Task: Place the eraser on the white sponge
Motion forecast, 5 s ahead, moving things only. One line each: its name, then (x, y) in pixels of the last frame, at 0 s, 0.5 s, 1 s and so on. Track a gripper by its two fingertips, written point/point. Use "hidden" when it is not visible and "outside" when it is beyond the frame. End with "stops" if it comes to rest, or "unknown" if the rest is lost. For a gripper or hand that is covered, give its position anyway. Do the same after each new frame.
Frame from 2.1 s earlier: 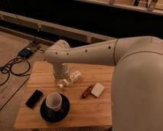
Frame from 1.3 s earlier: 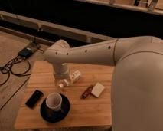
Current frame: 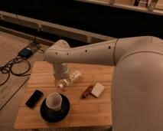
robot's right gripper: (57, 87)/(73, 85) (57, 87)/(73, 85) (57, 87)/(73, 85) (52, 86)/(67, 83) (43, 88)/(58, 83) (35, 86)/(50, 82) (36, 89)/(49, 85) (35, 93)/(48, 88) (33, 93)/(46, 89) (32, 94)/(46, 90) (31, 97)/(45, 93)

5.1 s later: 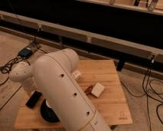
black rectangular eraser: (34, 99) (34, 101) (35, 101) (34, 100) (32, 96) (33, 87) (49, 79) (64, 74) (78, 69) (88, 67) (91, 73)
robot's right gripper: (31, 98)/(45, 93) (32, 100)/(46, 96) (32, 102)/(43, 98) (36, 99)/(38, 99) (32, 96)/(33, 95) (33, 84)/(34, 84) (49, 75)/(51, 75) (66, 69)/(67, 69) (83, 64)/(84, 64) (91, 64)/(92, 64) (93, 69)/(94, 69)

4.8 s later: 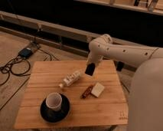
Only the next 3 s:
black rectangular eraser: (90, 69) (93, 78) (93, 83) (96, 86) (96, 86) (97, 87) (98, 87)
robot's right gripper: (92, 67)/(93, 67) (94, 74)/(95, 74) (94, 80)/(95, 80) (97, 83)/(98, 83) (97, 84)/(98, 84) (99, 86)/(100, 86) (95, 85)/(104, 88)

